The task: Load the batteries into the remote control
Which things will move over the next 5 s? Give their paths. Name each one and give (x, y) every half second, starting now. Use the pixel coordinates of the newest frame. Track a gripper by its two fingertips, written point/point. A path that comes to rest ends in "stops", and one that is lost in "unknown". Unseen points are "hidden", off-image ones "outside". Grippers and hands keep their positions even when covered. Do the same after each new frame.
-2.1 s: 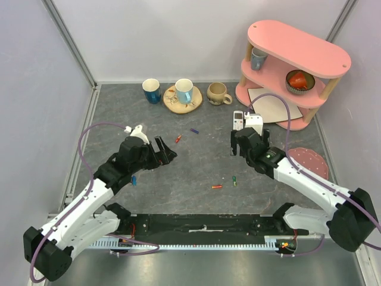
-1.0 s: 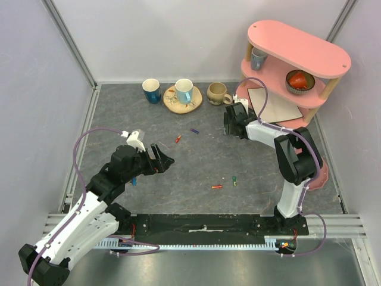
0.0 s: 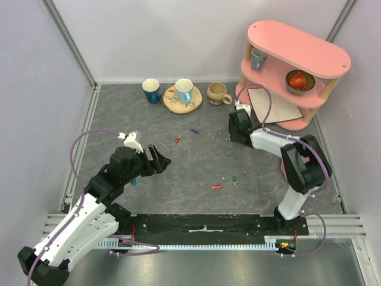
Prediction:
white remote control: hidden (208, 141) hidden (192, 165) (192, 165) (192, 165) (192, 165) (191, 163) (185, 149) (177, 147) (178, 150)
robot's left gripper: (154, 163)/(169, 160) (145, 162)/(159, 155) (143, 162)/(158, 154) (151, 165)/(168, 159) (180, 160)/(199, 159) (185, 160)/(202, 161) (186, 159)/(199, 160) (187, 159)/(197, 160) (182, 140)/(189, 141) (177, 137)/(178, 140) (179, 140)/(179, 144)
robot's right gripper: (232, 136)/(241, 136) (199, 165)/(209, 164) (184, 175)/(201, 174) (197, 165)/(217, 163) (221, 166)/(242, 164) (221, 166)/(241, 163) (221, 165)/(241, 163) (221, 165)/(241, 162) (212, 156)/(230, 153) (191, 159)/(197, 153) (181, 165)/(183, 158)

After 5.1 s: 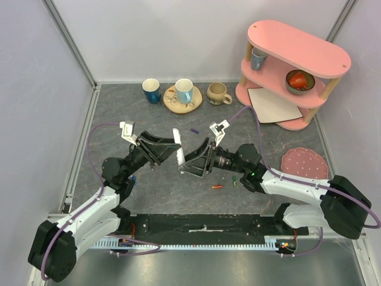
white remote control: (179, 150) (178, 150) (178, 151) (179, 153) (185, 154) (193, 152) (191, 151) (191, 151) (191, 151) (191, 152) (187, 155)
robot's left gripper: (179, 140)/(180, 144) (179, 140)/(179, 144) (179, 140)/(179, 144) (179, 139)/(180, 145) (170, 136)/(178, 138) (175, 149)/(188, 148) (181, 146)/(192, 144) (187, 145)/(195, 144) (190, 144)/(195, 144) (192, 144)/(195, 144) (186, 145)/(189, 145)
robot's right gripper: (179, 167)/(180, 160) (177, 167)/(178, 161) (178, 167)/(178, 163) (180, 172)/(181, 167) (191, 167)/(197, 161) (194, 164)/(203, 158) (194, 165)/(202, 159) (194, 165)/(202, 159) (194, 165)/(202, 159) (192, 166)/(204, 158) (193, 162)/(211, 153)

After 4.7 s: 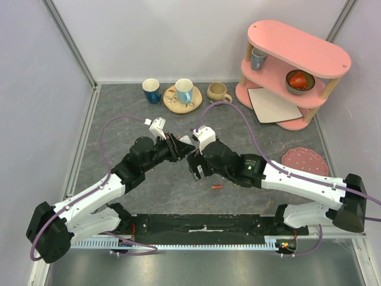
white remote control: (192, 153) (183, 156) (175, 157) (173, 155) stops
robot's left gripper: (191, 146)/(194, 146) (183, 148)/(185, 148) (172, 149)/(175, 149) (169, 148)/(172, 148) stops
robot's right gripper: (190, 167)/(206, 157) (199, 164)/(216, 158) (194, 170)/(203, 169) (186, 165)/(191, 166) (184, 164)/(188, 165) stops

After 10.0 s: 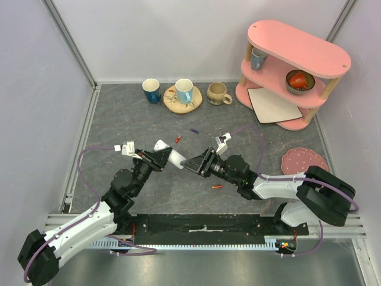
robot's right gripper: (181, 163)/(184, 165) (182, 162)/(185, 164) (181, 163)/(185, 166) (186, 165)/(193, 165) (187, 165)/(193, 166) (184, 165)/(189, 165) (184, 164)/(189, 165) (183, 163)/(188, 164) stops

